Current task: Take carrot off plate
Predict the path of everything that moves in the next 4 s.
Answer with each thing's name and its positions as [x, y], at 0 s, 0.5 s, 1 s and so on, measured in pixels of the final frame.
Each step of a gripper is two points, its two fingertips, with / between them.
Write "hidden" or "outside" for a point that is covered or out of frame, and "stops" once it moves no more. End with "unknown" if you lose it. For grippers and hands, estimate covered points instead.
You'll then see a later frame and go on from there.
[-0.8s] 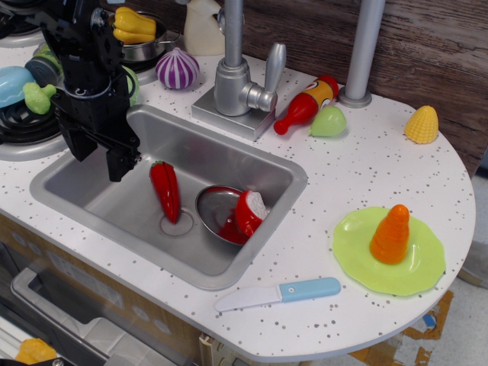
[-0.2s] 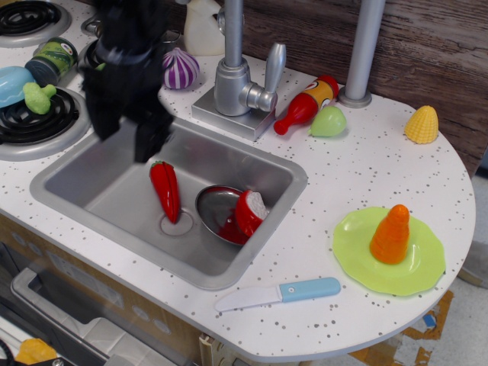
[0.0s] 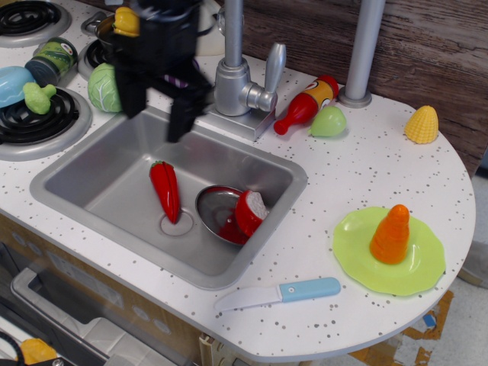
orange toy carrot: [391, 236] [391, 236] [391, 236] [391, 236] [391, 236] [391, 236] [392, 236] [361, 200] [331, 154]
black robot gripper: [131, 117]/[173, 142] [259, 119]/[314, 149] [364, 153]/[419, 183] [397, 193]/[452, 219] [373, 220]/[427, 242] [378, 221]/[419, 237] [384, 222]/[412, 232] [355, 185]/[375, 193] [322, 139]/[340, 146]

